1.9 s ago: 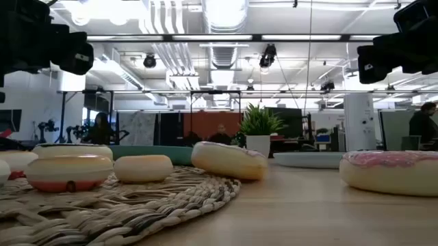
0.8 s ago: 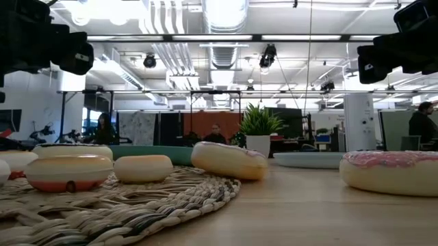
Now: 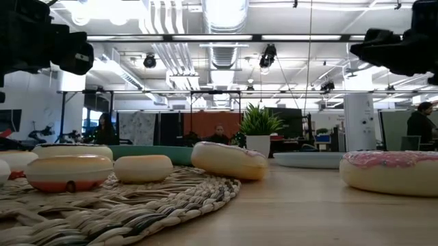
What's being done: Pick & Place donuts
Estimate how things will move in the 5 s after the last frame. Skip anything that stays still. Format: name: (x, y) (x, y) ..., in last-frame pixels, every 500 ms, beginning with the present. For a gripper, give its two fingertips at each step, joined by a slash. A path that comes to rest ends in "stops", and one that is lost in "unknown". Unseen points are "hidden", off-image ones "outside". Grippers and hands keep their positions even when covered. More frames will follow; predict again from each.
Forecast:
robot's right gripper: (360, 53)/(351, 50) (365, 25)/(354, 35) (346, 16)/(342, 28) (345, 11)/(339, 24) (378, 71)/(381, 87) outside outside outside outside outside (365, 99)/(365, 100)

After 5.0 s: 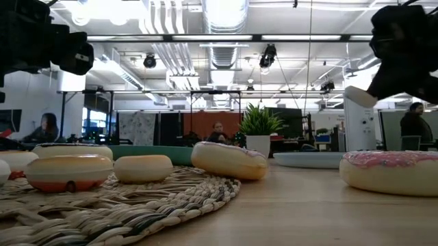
small cream donut with orange icing: (361, 97) (336, 86) (322, 76) (317, 72) (306, 59) stops
robot's left gripper: (83, 45)/(71, 40) (81, 0)/outside outside outside (159, 10)/outside (205, 7)/outside (241, 19)/(243, 10) (267, 37)/(271, 29) (295, 39)/(301, 34) (286, 55)/(292, 51) (288, 56)/(299, 47)
robot's right gripper: (365, 99)/(365, 100) (337, 86)/(338, 87) (326, 77)/(326, 77) (324, 77)/(324, 78) (310, 64)/(310, 64) stops

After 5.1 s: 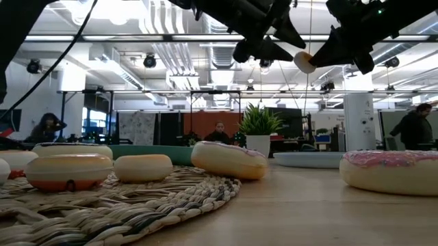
small cream donut with orange icing: (305, 62) (301, 68) (296, 75) (297, 92) (302, 118) (306, 143) hidden hidden hidden hidden hidden
robot's left gripper: (290, 57)/(301, 47) (293, 63)/(300, 56) (297, 61)/(297, 60) (277, 103)/(277, 103) (294, 131)/(294, 131) (297, 148)/(298, 150) (302, 134)/(305, 138) (272, 126)/(276, 128) (192, 111)/(195, 108) (132, 107)/(128, 100) (165, 136)/(160, 136)
robot's right gripper: (310, 65)/(310, 66) (310, 65)/(310, 66) (307, 63)/(311, 69) (325, 49)/(333, 64) (326, 37)/(334, 52) (331, 24)/(338, 40) (335, 27)/(342, 42) (336, 35)/(343, 49) (334, 68)/(339, 80) (318, 81)/(322, 93) (314, 83)/(318, 95)

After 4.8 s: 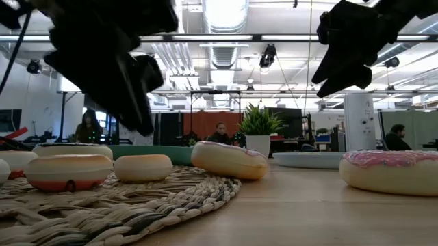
small yellow donut: (143, 169) (139, 169) (136, 169) (136, 166) (143, 148) (189, 79) (249, 4) (267, 16) (270, 21) (278, 25) (304, 63)
woven placemat: (86, 195) (82, 194) (79, 194) (75, 190) stops
large donut with lilac icing: (229, 161) (226, 160) (222, 160) (213, 159) (208, 159) stops
robot's left gripper: (148, 130)/(141, 127) (159, 131)/(154, 130) (152, 157)/(146, 159) (145, 157)/(144, 161) (150, 165)/(150, 165) (176, 74)/(176, 74) outside (267, 5)/(267, 5) (270, 12)/(270, 12) (272, 12)/(273, 5) (252, 55)/(256, 46)
robot's right gripper: (314, 83)/(318, 95) (316, 84)/(319, 95) (317, 85)/(320, 96) (318, 86)/(322, 97) (319, 87)/(322, 98) (311, 76)/(310, 87) (291, 24)/(284, 34) (281, 21)/(273, 29) (276, 24)/(269, 31) (275, 31)/(274, 31) (314, 67)/(314, 67)

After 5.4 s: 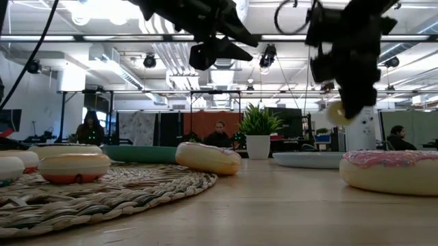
small yellow donut: (340, 114) (337, 150) hidden hidden hidden hidden hidden hidden hidden hidden hidden
donut with red icing: (74, 168) (74, 168) (74, 168) (75, 168) (77, 169) (87, 168) (102, 167) (116, 154) (129, 135) (178, 98) (228, 62)
large donut with chocolate icing: (65, 156) (65, 156) (65, 156) (65, 156) (65, 156) (65, 156) (66, 156) (69, 156) (74, 156) stops
cream donut with pink underside: (12, 162) (12, 162) (12, 162) (12, 162) (12, 162) (14, 162) (17, 162) (22, 162) (30, 161) stops
cream donut with teal underside: (4, 171) (4, 171) (4, 171) (4, 171) (4, 171) (5, 171) (7, 171) (13, 171) (21, 169) stops
robot's left gripper: (250, 55)/(255, 46) (252, 46)/(258, 35) (252, 46)/(257, 35) (169, 89)/(172, 81) (62, 144)/(48, 144) (83, 149)/(74, 155) (98, 158)/(90, 166) (120, 165)/(119, 169) (130, 130)/(130, 130) outside (236, 33)/(236, 33)
robot's right gripper: (349, 120)/(349, 120) (352, 159)/(353, 160) (345, 142)/(348, 148) (333, 106)/(332, 112) (314, 93)/(313, 99) (314, 97)/(312, 103) (313, 98)/(312, 104) (313, 98)/(312, 104) (312, 97)/(311, 103) (284, 47)/(277, 55) (277, 21)/(268, 31)

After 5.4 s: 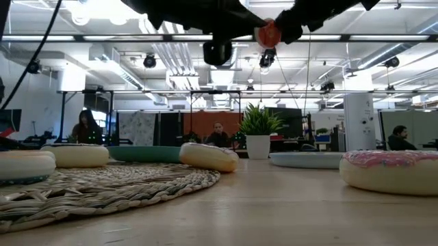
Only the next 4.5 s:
donut with red icing: (268, 33) (269, 35) (275, 42) (298, 72) (320, 103) (338, 139) (338, 152) stops
robot's left gripper: (264, 27)/(264, 27) (264, 30)/(264, 30) (267, 29)/(267, 29) (266, 40)/(266, 39) (255, 65)/(261, 53) (256, 62)/(263, 49) (252, 66)/(260, 54) (235, 81)/(243, 70) (107, 84)/(98, 74) (17, 129)/outside
robot's right gripper: (276, 27)/(264, 38) (280, 32)/(270, 42) (275, 39)/(268, 47) (280, 49)/(278, 52) (306, 87)/(306, 87) (352, 146)/(352, 146) (343, 147)/(346, 149) (342, 133)/(345, 134) (324, 96)/(321, 99) (310, 111)/(308, 112)

